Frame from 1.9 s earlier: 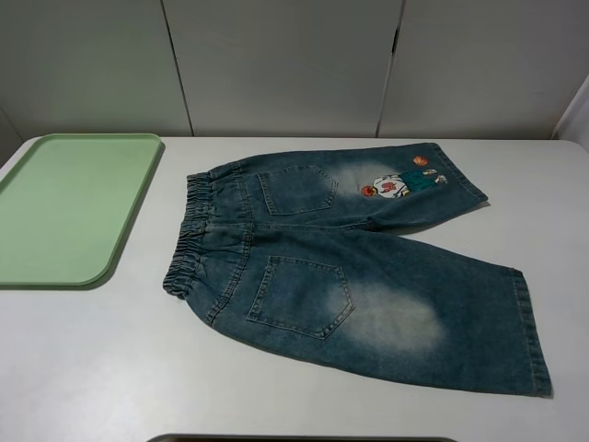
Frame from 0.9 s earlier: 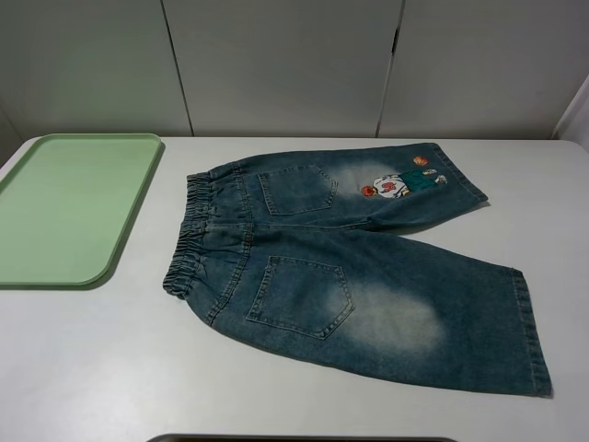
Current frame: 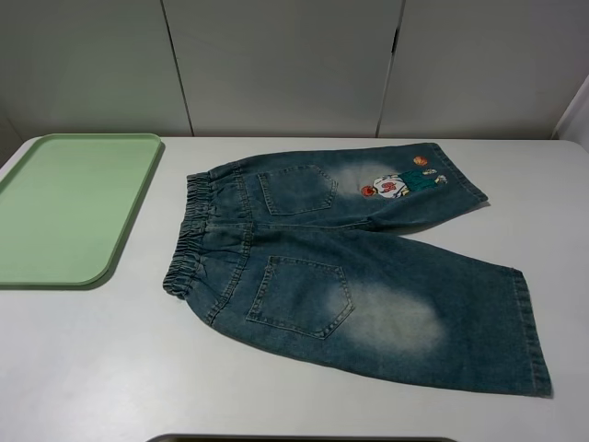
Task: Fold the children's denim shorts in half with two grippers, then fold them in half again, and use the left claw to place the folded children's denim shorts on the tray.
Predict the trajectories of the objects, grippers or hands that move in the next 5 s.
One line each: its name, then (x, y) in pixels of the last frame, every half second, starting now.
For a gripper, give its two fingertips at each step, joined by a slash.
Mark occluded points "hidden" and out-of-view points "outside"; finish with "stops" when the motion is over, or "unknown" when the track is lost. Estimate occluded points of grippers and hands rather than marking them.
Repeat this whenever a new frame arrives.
left gripper: outside outside outside (102, 233)/(98, 226) (97, 300)/(93, 292) (106, 349)/(102, 341) (127, 353)/(126, 340) (143, 344)/(146, 317) (156, 333)/(161, 296) (172, 331)/(178, 291) (190, 329)/(197, 289)
right gripper: outside outside (524, 203)/(521, 192) (479, 247)/(475, 236) (436, 302)/(432, 294) (449, 329)/(447, 322) (472, 357)/(474, 346) (480, 389)/(484, 362) (477, 400)/(481, 362) (470, 398)/(476, 359) (461, 393)/(469, 355)

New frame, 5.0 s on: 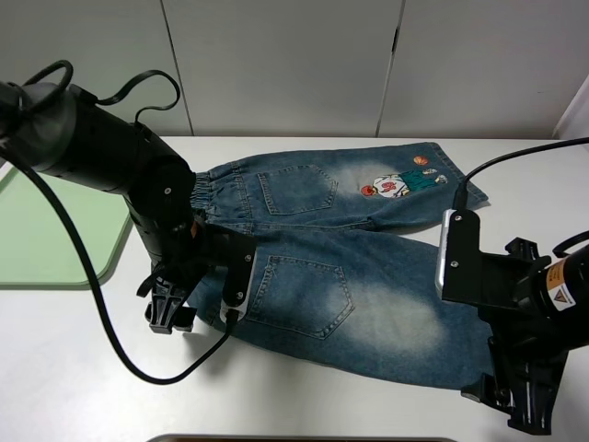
blue denim shorts: (354, 264) (354, 264) (354, 264) (354, 264) (354, 265) (353, 265) (351, 265) (349, 266) (345, 266) (334, 264) (330, 257)
left gripper: (190, 329)/(197, 289) (193, 331)/(200, 292) (194, 331)/(200, 292) (194, 331)/(200, 292) (194, 328)/(199, 293) (193, 320)/(197, 297) (193, 314)/(197, 298) (193, 308)/(196, 298) (190, 309)/(193, 304) (176, 332)/(178, 327) (172, 312)/(174, 307)
right gripper: (461, 393)/(469, 355) (453, 401)/(460, 361) (461, 416)/(465, 371) (470, 413)/(473, 369) (475, 412)/(478, 369) (475, 412)/(478, 370) (471, 397)/(473, 367) (466, 379)/(467, 362) (467, 362)/(468, 356) (486, 348)/(487, 341) (509, 325)/(510, 318)

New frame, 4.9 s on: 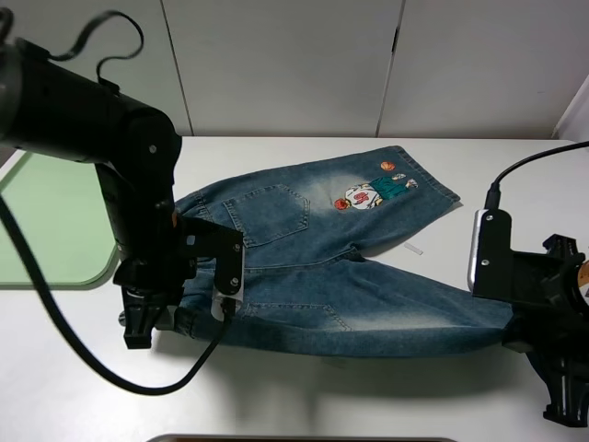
blue denim shorts: (329, 261) (333, 246) (329, 226) (314, 216) (300, 206) (293, 208) (293, 204) (294, 201) (292, 204) (287, 214) (287, 214)
left gripper: (174, 320)/(176, 315) (166, 286)/(168, 280) (155, 256)/(156, 250) (157, 237)/(160, 231) (160, 217)/(163, 212) (157, 219)/(161, 214) (160, 214)/(164, 208) (161, 210)/(167, 203) (159, 212)/(171, 200) (154, 213)/(171, 197) (141, 208)/(163, 189)
right gripper: (505, 341)/(507, 334) (519, 273)/(520, 267) (516, 210)/(517, 203) (480, 183)/(479, 177) (443, 157)/(441, 150) (427, 162)/(425, 155) (423, 153)/(421, 147) (420, 145)/(417, 138) (420, 150)/(407, 135) (413, 159)/(389, 139) (421, 174)/(397, 157)

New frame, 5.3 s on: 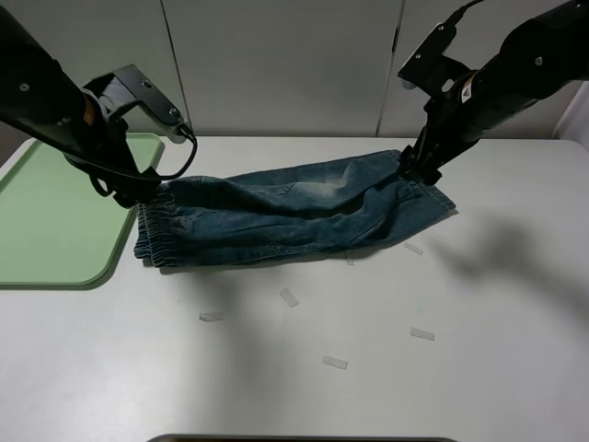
right gripper: (426, 182)/(402, 167) (425, 202)/(416, 186) (424, 221)/(431, 205) (423, 240)/(445, 224) (420, 239)/(442, 223) (416, 237)/(438, 221) (412, 234)/(434, 218) (400, 213)/(423, 201) (386, 186)/(410, 178) (374, 180)/(395, 175) (364, 192)/(378, 190)

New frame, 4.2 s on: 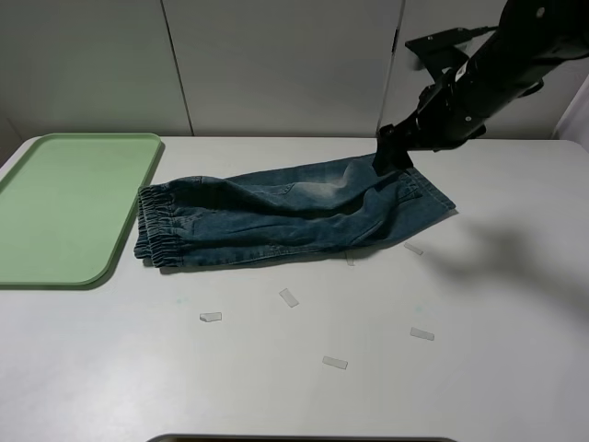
right gripper: (379, 173)/(403, 168) (369, 186)/(387, 182) (359, 199)/(370, 197) (348, 211)/(354, 211) (336, 174)/(342, 174) (340, 160)/(347, 161) (353, 155)/(360, 153) (358, 143)/(368, 135) (389, 145)/(403, 134) (403, 166)/(418, 154) (403, 180)/(418, 167)

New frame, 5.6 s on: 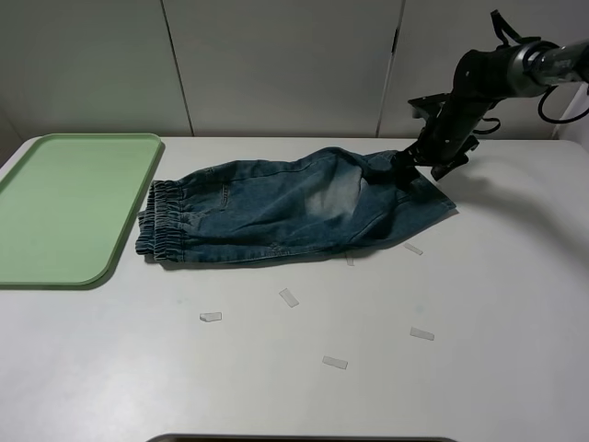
blue denim shorts: (290, 206) (296, 205) (301, 204) (323, 201) (364, 190) (401, 181) (437, 173) (467, 168) (454, 170) (431, 178) (406, 194)
right gripper: (402, 188)/(416, 175) (406, 185)/(416, 176) (410, 182)/(416, 177) (433, 169)/(438, 165) (465, 135)/(471, 132) (497, 110)/(503, 107) (529, 88)/(535, 85) (540, 77)/(546, 74) (496, 85)/(501, 81) (449, 98)/(454, 96) (402, 131)/(408, 129)

